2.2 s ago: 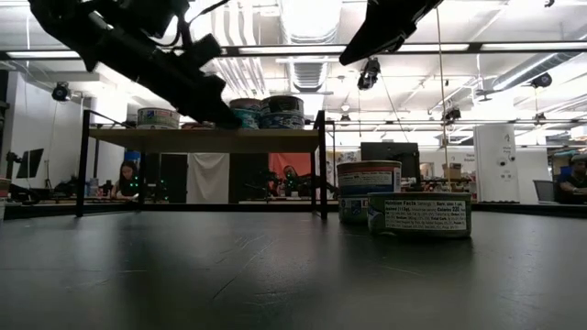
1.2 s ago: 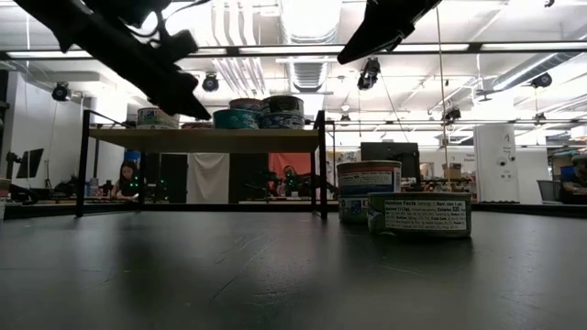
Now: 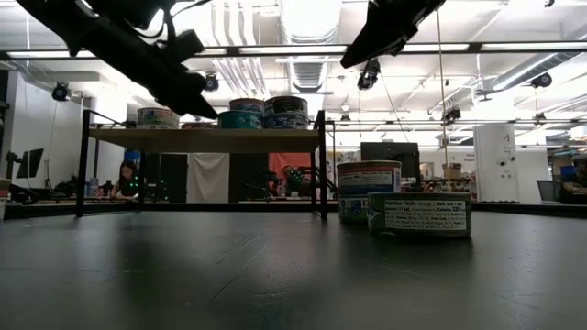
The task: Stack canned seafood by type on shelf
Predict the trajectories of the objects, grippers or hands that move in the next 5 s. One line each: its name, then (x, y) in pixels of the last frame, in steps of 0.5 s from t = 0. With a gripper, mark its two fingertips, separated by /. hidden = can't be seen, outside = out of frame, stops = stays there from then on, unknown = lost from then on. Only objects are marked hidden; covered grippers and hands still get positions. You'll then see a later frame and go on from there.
green tuna can with nutrition label: (420, 214) (420, 214) (420, 214) (420, 214) (420, 214) (420, 214) (420, 214) (406, 215) (372, 216) (357, 217) (356, 217)
left gripper: (215, 118)/(217, 115) (210, 90)/(213, 86) (162, 85)/(166, 81) (127, 82)/(132, 79) (110, 84)/(115, 80) (97, 85)/(103, 81) (85, 85)/(93, 81) (88, 80)/(94, 76) (127, 82)/(134, 77) (192, 104)/(198, 98) (254, 140)/(259, 132)
right gripper: (341, 62)/(345, 67) (369, 97)/(373, 102) (407, 106)/(412, 110) (440, 113)/(446, 118) (466, 117)/(473, 123) (469, 150)/(475, 157) (466, 190)/(470, 198) (453, 212)/(457, 222) (416, 200)/(422, 211) (388, 188)/(393, 196) (409, 182)/(414, 191)

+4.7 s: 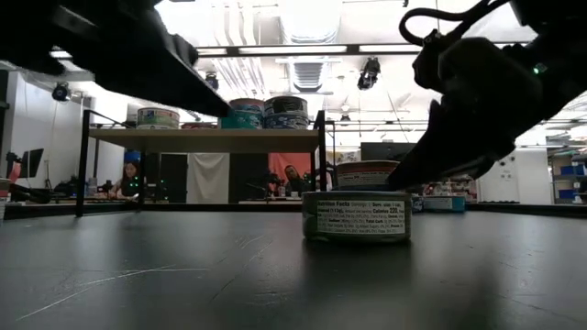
green tuna can with nutrition label: (356, 217) (356, 217) (356, 217) (357, 217) (358, 216) (357, 215) (356, 213) (354, 208) (352, 201) (350, 196) (349, 191)
left gripper: (225, 116)/(229, 109) (274, 156)/(279, 148) (300, 175)/(305, 167) (309, 185)/(313, 177) (313, 191)/(317, 184) (312, 192)/(315, 185) (311, 193)/(315, 186) (309, 194)/(312, 187) (305, 197)/(309, 189) (303, 200)/(308, 192) (302, 203)/(307, 195)
right gripper: (387, 180)/(392, 188) (423, 184)/(429, 193) (425, 186)/(432, 194) (417, 179)/(423, 187) (408, 169)/(418, 185) (397, 156)/(416, 189) (391, 153)/(416, 195) (386, 163)/(414, 204) (377, 160)/(405, 206) (370, 151)/(398, 202) (363, 143)/(391, 197)

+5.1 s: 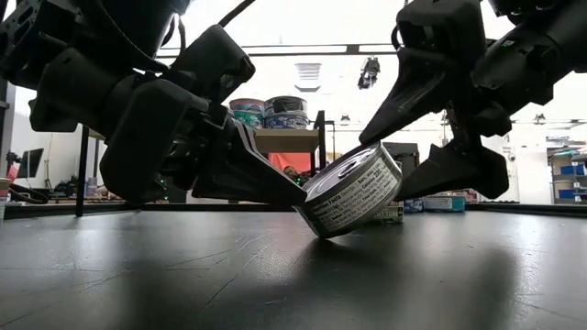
green tuna can with nutrition label: (349, 190) (347, 190) (346, 191) (353, 204) (352, 201) (350, 194) (349, 192) (391, 165) (406, 103) (361, 32) (320, 10)
left gripper: (302, 204)/(306, 195) (303, 203)/(307, 194) (304, 202)/(308, 194) (310, 194)/(315, 187) (310, 197)/(314, 189) (308, 202)/(312, 193) (309, 201)/(313, 192) (275, 152)/(280, 144) (244, 73)/(248, 66) (243, 7)/(245, 2) (263, 6)/(261, 0)
right gripper: (361, 141)/(390, 196) (350, 134)/(383, 185) (338, 126)/(376, 173) (354, 156)/(390, 193) (367, 163)/(397, 201) (350, 161)/(383, 210) (349, 172)/(377, 195) (398, 153)/(417, 164) (415, 97)/(430, 107) (368, 27)/(382, 42) (325, 5)/(335, 19)

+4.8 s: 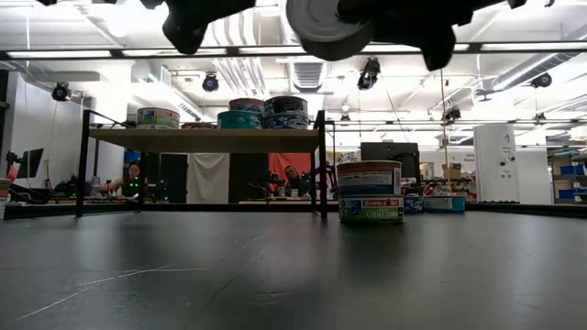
green tuna can with nutrition label: (331, 17) (302, 0) (260, 0) (260, 0) hidden hidden hidden hidden hidden hidden hidden
left gripper: (253, 4)/(254, 0) (274, 9)/(270, 0) (261, 13)/(257, 0) (260, 8)/(258, 0) (242, 5)/(239, 0) (219, 3)/(216, 0) (197, 0)/(193, 0) (208, 0)/(201, 0) (218, 0)/(210, 0) (225, 0)/(216, 0) outside
right gripper: (338, 9)/(350, 27) (305, 0)/(312, 7) (266, 0)/(273, 6) (267, 0)/(274, 5) (281, 0)/(288, 3) (299, 0)/(304, 2) (316, 0)/(321, 0) outside outside outside outside

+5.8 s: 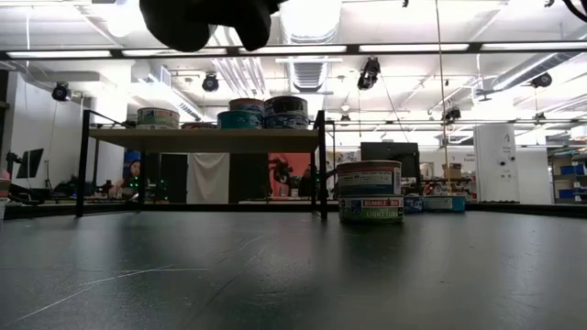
green tuna can with nutrition label: (177, 16) (179, 16) (167, 52) (169, 88) (174, 100) (174, 104) (175, 107) (177, 109) (179, 110) stops
right gripper: (184, 9)/(196, 20) (181, 18)/(191, 22) (171, 48)/(176, 60) (171, 74)/(169, 102) (175, 85)/(172, 114) (175, 89)/(172, 118) (176, 92)/(173, 121) (179, 93)/(175, 122) (180, 94)/(176, 123) stops

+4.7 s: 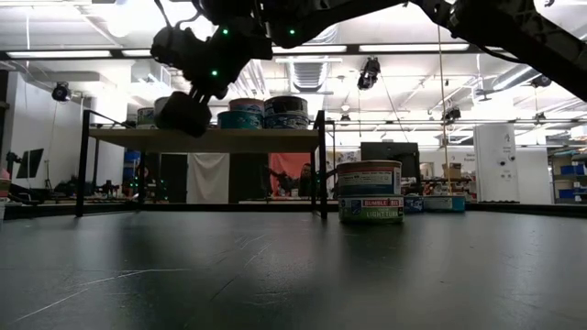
left gripper: outside outside outside outside outside (141, 30)/(144, 19) (134, 74)/(141, 55) (143, 75)/(157, 59) (160, 64)/(179, 39) (175, 75)/(194, 52) (185, 82)/(203, 60)
right gripper: (181, 93)/(176, 124) (185, 92)/(182, 123) (189, 93)/(187, 124) (192, 93)/(189, 124) (193, 93)/(192, 124) (195, 93)/(196, 124) (198, 91)/(201, 120) (214, 79)/(217, 97) (249, 55)/(253, 57) (293, 38)/(302, 41) (316, 55)/(321, 57)

